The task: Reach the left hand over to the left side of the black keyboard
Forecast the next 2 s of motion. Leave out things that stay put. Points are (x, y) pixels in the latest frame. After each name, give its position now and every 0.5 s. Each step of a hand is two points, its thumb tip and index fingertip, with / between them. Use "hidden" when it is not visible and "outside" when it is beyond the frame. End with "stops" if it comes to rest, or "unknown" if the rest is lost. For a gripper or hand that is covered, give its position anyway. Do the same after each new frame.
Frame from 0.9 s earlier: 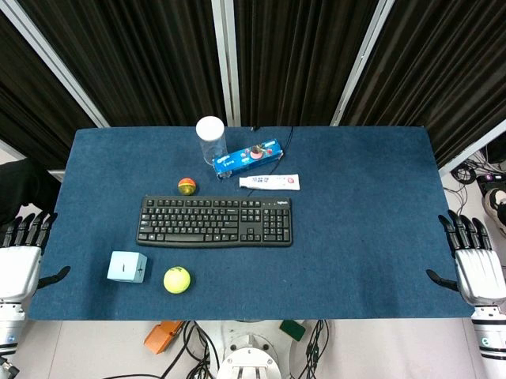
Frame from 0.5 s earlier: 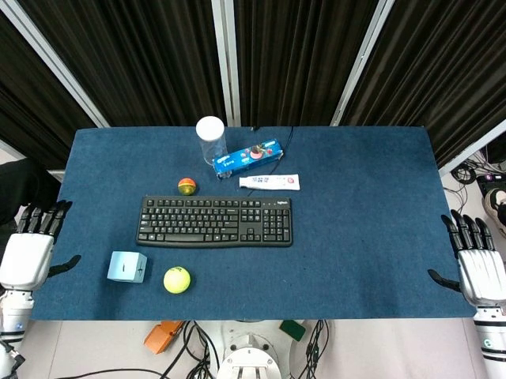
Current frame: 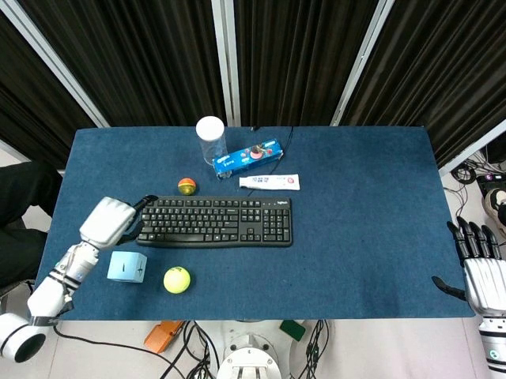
left robot hand: (142, 223)/(157, 198) (182, 222)/(193, 212) (180, 225)/(190, 216) (176, 223)/(187, 213) (168, 212)/(180, 198)

